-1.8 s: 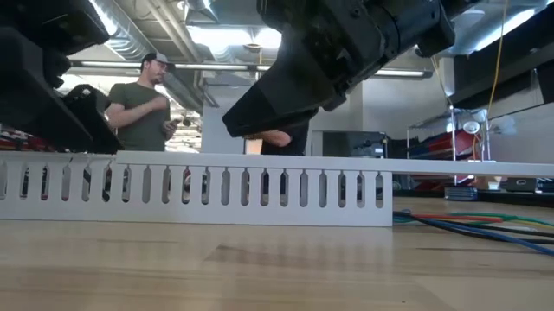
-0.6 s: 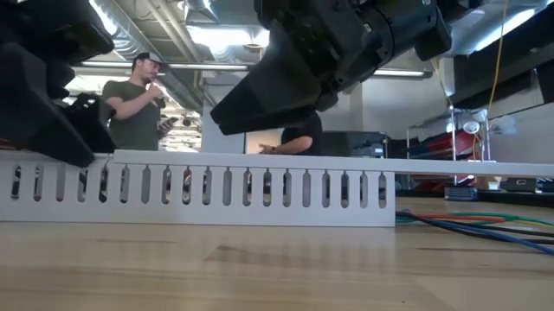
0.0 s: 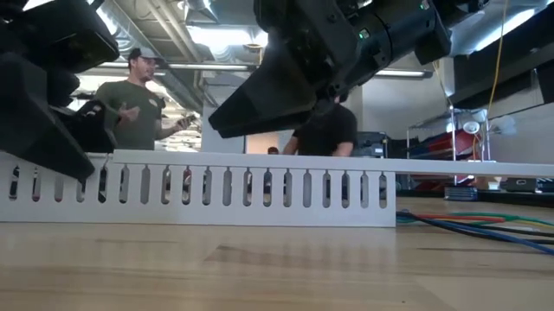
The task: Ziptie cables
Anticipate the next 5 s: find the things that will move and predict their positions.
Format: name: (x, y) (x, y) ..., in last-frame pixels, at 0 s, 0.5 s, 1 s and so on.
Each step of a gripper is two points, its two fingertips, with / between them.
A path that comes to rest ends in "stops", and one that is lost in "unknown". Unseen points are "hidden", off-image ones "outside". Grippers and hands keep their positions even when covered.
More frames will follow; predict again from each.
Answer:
white slotted cable duct: (194, 190) (194, 190) (194, 190) (193, 190) (176, 191) (157, 191) (160, 190) (162, 191) (163, 191) stops
long white duct cover: (332, 163) (331, 163) (329, 163) (327, 162) (311, 162) (285, 162) (270, 162) (276, 162) (275, 161) (273, 160) (271, 159)
bundle of colored wires: (477, 228) (477, 228) (477, 228) (476, 228) (455, 230) (427, 232) (430, 231) (437, 233) (441, 235) (444, 236) (447, 237)
robot's left gripper: (128, 179)/(88, 175) (131, 179)/(92, 177) (127, 168)/(90, 162) (125, 171)/(87, 167) (116, 181)/(72, 178) (124, 169)/(87, 163) (50, 116)/outside (40, 167)/outside (38, 168)/outside (47, 178)/outside (17, 200)/outside
robot's right gripper: (213, 125)/(221, 134) (196, 124)/(208, 133) (193, 111)/(204, 124) (207, 136)/(215, 149) (161, 167)/(175, 173) (102, 158)/(115, 160) (129, 170)/(152, 170) (124, 169)/(153, 169) (126, 170)/(154, 169) (118, 161)/(148, 167) (111, 141)/(138, 155)

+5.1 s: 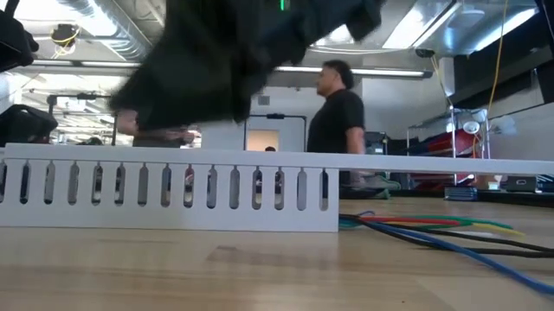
white slotted cable duct: (167, 193) (170, 193) (176, 194) (185, 192) (189, 194) (191, 194) (193, 195) (194, 195) (196, 195) (202, 196) (206, 196)
long white duct cover: (270, 159) (274, 159) (279, 159) (296, 160) (293, 158) (292, 158) (293, 158) (278, 156) (273, 155) (278, 155) (281, 155)
bundle of colored wires: (448, 238) (451, 237) (457, 236) (467, 232) (472, 232) (474, 232) (476, 233) (477, 235) (479, 235) (485, 236) (489, 236)
robot's left gripper: (18, 200)/outside (26, 198)/outside (43, 212)/outside (64, 206)/(8, 207) (48, 206)/outside (68, 183)/outside (75, 192)/(20, 188) (74, 193)/(19, 190) (75, 193)/(21, 189) (46, 165)/outside (46, 190)/outside
robot's right gripper: (114, 113)/(140, 133) (122, 148)/(144, 157) (76, 168)/(96, 174) (99, 141)/(102, 143) (170, 139)/(188, 151) (183, 100)/(205, 112) (142, 125)/(173, 139) (67, 149)/(120, 168) outside/(64, 158) (105, 95)/(140, 121) (115, 103)/(153, 124)

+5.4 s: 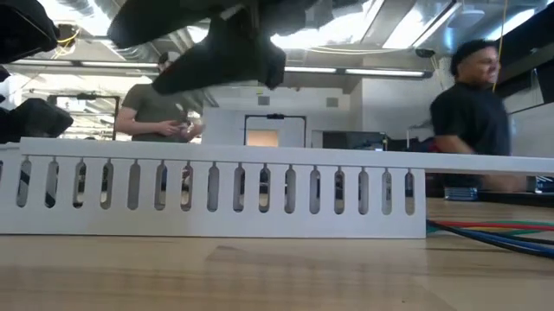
white slotted cable duct: (208, 196) (207, 196) (216, 197) (218, 197) (219, 197) (217, 197) (215, 197) (215, 197) (220, 196) stops
bundle of colored wires: (491, 236) (490, 236) (499, 237) (500, 237) (501, 237) (498, 238) (497, 238) (497, 238) (500, 238) stops
robot's left gripper: (46, 191)/outside (47, 191)/outside (58, 207)/outside (31, 182)/outside (25, 154)/outside (10, 145)/outside outside outside (29, 133)/outside (41, 167)/outside (35, 180)/outside
robot's right gripper: (120, 49)/(159, 92) (53, 144)/(115, 169) outside/(49, 165) outside/(60, 147) outside/(61, 151) outside/(46, 131) outside/(50, 95) outside/(120, 54) (105, 89)/(139, 115) (112, 104)/(144, 125) (90, 117)/(133, 142)

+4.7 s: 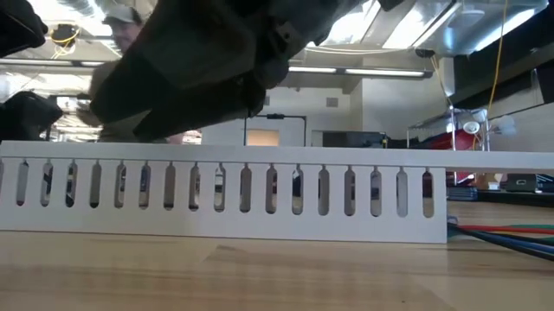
white slotted cable duct: (222, 196) (223, 197) (222, 197) (190, 194) (185, 193) (200, 194) (216, 196) (217, 197) (212, 196) (198, 194) (191, 192)
long white duct cover: (277, 155) (277, 154) (277, 154) (238, 157) (238, 157) (257, 155) (276, 154) (276, 153) (274, 155) (256, 157) (235, 158)
bundle of colored wires: (501, 238) (502, 239) (501, 238) (476, 226) (473, 227) (484, 233) (495, 238) (497, 239) (493, 236) (483, 230) (476, 226)
robot's left gripper: (38, 181)/outside (33, 180)/outside (36, 179)/outside outside outside (6, 189)/outside outside outside outside outside outside
robot's right gripper: (105, 117)/(141, 138) (66, 138)/(120, 161) outside/(58, 164) (41, 108)/(92, 137) (82, 118)/(123, 144) (90, 119)/(128, 143) (61, 120)/(116, 150) outside/(54, 161) outside/(52, 157) outside/(52, 159) (79, 68)/(122, 109)

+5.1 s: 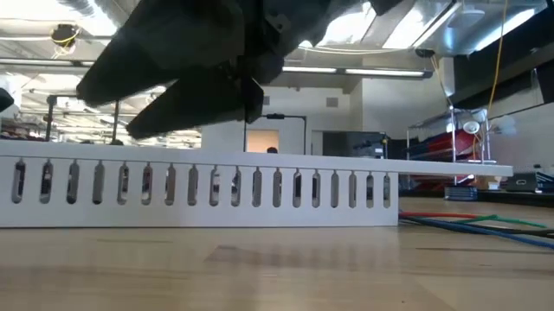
white slotted cable duct: (190, 192) (190, 193) (199, 190) (206, 189) (201, 192) (201, 192) (205, 192) (207, 193) stops
long white duct cover: (231, 158) (233, 159) (250, 157) (262, 155) (254, 160) (251, 160) (260, 159) (265, 159) stops
bundle of colored wires: (474, 225) (476, 225) (482, 226) (486, 226) (486, 226) (486, 226) (488, 227) stops
robot's left gripper: outside outside (18, 180)/outside (22, 164)/outside (38, 171)/outside (37, 193)/outside (38, 198)/outside (12, 160)/outside outside outside outside
robot's right gripper: (89, 92)/(131, 127) (92, 103)/(133, 127) (105, 113)/(143, 128) (92, 127)/(133, 140) (56, 178)/(109, 183) outside/(36, 202) outside/(7, 197) outside/(5, 192) outside/(4, 181) (48, 129)/(101, 151) outside/(10, 200)

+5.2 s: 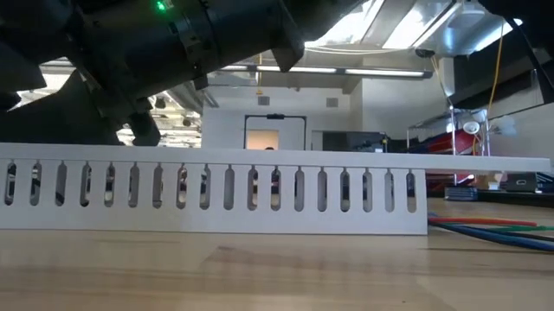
white slotted cable duct: (210, 194) (194, 193) (190, 192) (197, 193) (197, 194) (179, 192) (173, 190) (183, 189) stops
long white duct cover: (267, 157) (234, 158) (224, 159) (234, 158) (236, 156) (209, 158) (196, 159) (207, 160) stops
bundle of colored wires: (491, 232) (478, 228) (474, 226) (480, 229) (477, 231) (459, 226) (453, 222) (465, 221) stops
robot's right gripper: outside outside outside outside/(29, 160) outside outside outside outside/(49, 130) (34, 123)/(80, 130) (32, 118)/(79, 126) (44, 80)/(91, 101)

